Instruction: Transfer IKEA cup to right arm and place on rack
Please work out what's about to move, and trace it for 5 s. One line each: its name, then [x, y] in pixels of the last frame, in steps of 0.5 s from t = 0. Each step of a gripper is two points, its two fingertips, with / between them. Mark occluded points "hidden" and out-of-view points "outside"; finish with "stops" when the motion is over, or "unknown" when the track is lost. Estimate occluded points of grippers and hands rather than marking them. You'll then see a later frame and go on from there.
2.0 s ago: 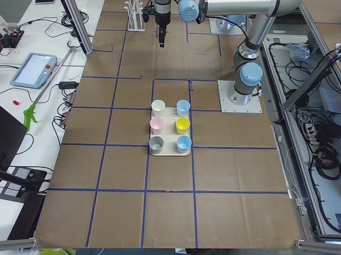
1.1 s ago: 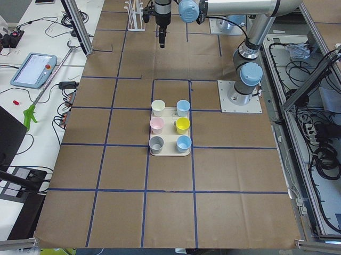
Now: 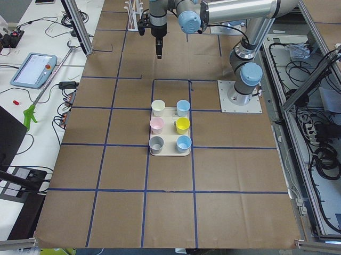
cream white cup: [158, 108] [158, 108] [158, 108] [158, 108] [158, 108] [158, 108] [157, 106] [154, 100] [151, 93] [147, 84] [134, 64]
robot's left gripper: [160, 59]/[160, 47] [157, 72]/[159, 60] [154, 85]/[156, 73] [155, 98]/[157, 86] [157, 105]/[158, 93] [160, 108]/[161, 96] [161, 108]/[161, 101] [160, 103]/[160, 103] [158, 95]/[158, 95] [149, 79]/[149, 79] [137, 62]/[138, 62]
robot's right gripper: outside outside outside outside outside outside [168, 0]/outside [157, 2]/outside [152, 1]/[161, 4] [152, 1]/[160, 9] outside/[160, 8]

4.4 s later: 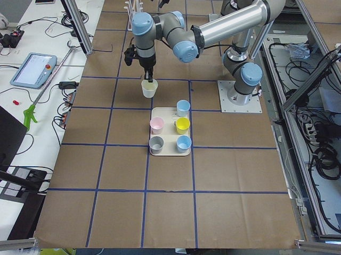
cream white cup: [149, 88] [137, 68] [126, 48] [123, 30] [134, 25] [144, 20] [146, 19] [147, 18] stops
robot's left gripper: [151, 82]/[151, 82] [141, 67]/[141, 67] [128, 41]/[128, 41] [129, 26]/[129, 25] [143, 20]/[143, 20] [152, 20]/[152, 20] [155, 16]/[156, 16] stops
robot's right gripper: [152, 2]/[160, 8] outside/[160, 8] outside/[162, 7] outside/[162, 9] [156, 1]/[162, 12] [155, 6]/[162, 17] [151, 8]/[158, 19] [149, 7]/[156, 18] [145, 8]/[153, 20] [142, 10]/[150, 21] [142, 12]/[150, 22]

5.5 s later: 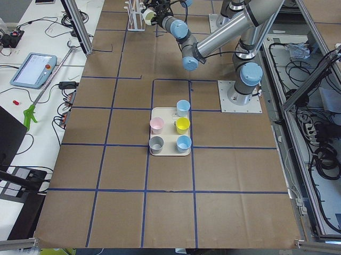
cream white cup: [149, 16] [148, 16] [148, 16] [146, 14] [137, 6] hidden hidden hidden hidden [126, 4] [126, 8]
robot's left gripper: [155, 16]/[156, 16] [153, 16]/[156, 15] [148, 18]/[160, 13] [141, 27]/[153, 19] [135, 38]/[144, 28] [132, 54]/[136, 42] [142, 54]/[144, 42] [152, 44]/[152, 32] [157, 52]/[157, 42] [163, 71]/[165, 59] [176, 88]/[177, 75]
robot's right gripper: [143, 14]/[149, 22] [143, 14]/[149, 22] [142, 14]/[148, 22] [139, 11]/[145, 19] outside/[136, 6] outside outside outside outside [121, 3]/outside [122, 3]/outside

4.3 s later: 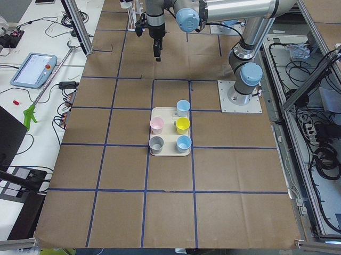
cream white cup: [126, 3] [126, 6] [127, 9] [127, 12] stops
light blue cup: [183, 108] [183, 108] [183, 108] [183, 108] [183, 108] [183, 108] [182, 108] [181, 108] [178, 106] [170, 98] [162, 90]
robot's left gripper: [159, 61]/[160, 50] [169, 80]/[171, 68] [179, 92]/[180, 79] [179, 96]/[180, 83] [181, 102]/[182, 90] [180, 106]/[181, 94] [181, 107]/[181, 97] [181, 104]/[182, 102] [180, 103]/[180, 103] [175, 97]/[175, 97] [164, 84]/[164, 84]
robot's right gripper: [121, 1]/outside [121, 3]/outside [122, 3]/outside outside outside outside outside outside/[141, 1] outside/[143, 4] outside/[147, 3] outside/[150, 6]

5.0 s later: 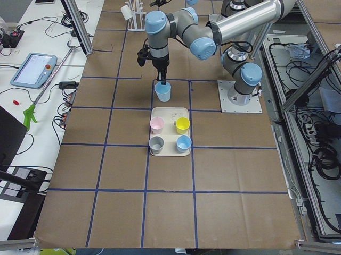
light blue cup: [163, 91] [146, 74] [138, 56] [137, 38] [139, 25] [144, 22] [145, 21] stops
robot's left gripper: [164, 85]/[165, 84] [149, 70]/[149, 70] [135, 41]/[135, 41] [135, 23]/[136, 22] [145, 22]/[146, 22] [151, 21]/[151, 21] [153, 19]/[154, 19] stops
robot's right gripper: outside/[150, 6] outside/[151, 6] outside/[151, 7] outside/[151, 7] outside/[151, 8] outside/[154, 13] [149, 5]/[157, 18] [149, 6]/[157, 18] [147, 8]/[156, 21] [142, 10]/[151, 23] [140, 11]/[149, 24]

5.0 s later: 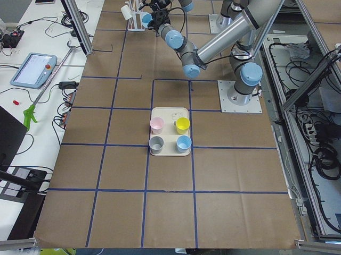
light blue cup: [147, 20] [147, 20] [147, 20] [147, 20] [147, 20] [147, 19] [147, 19] [142, 15] hidden hidden hidden
robot's left gripper: [153, 19]/[154, 19] [153, 19]/[154, 19] [153, 18]/[154, 18] [153, 18]/[154, 18] [153, 18]/[154, 18] [151, 18]/[155, 17] [147, 21]/[159, 15] [142, 27]/[154, 20] [133, 34]/[144, 25] [126, 47]/[134, 37] [129, 46]/[135, 35]
robot's right gripper: [140, 11]/[149, 24] [140, 12]/[149, 25] [141, 14]/[150, 26] [141, 14]/[149, 26] [141, 16]/[148, 25] [141, 16]/[148, 25] [141, 15]/[147, 24] [137, 11]/[144, 20] outside/[136, 8] outside outside

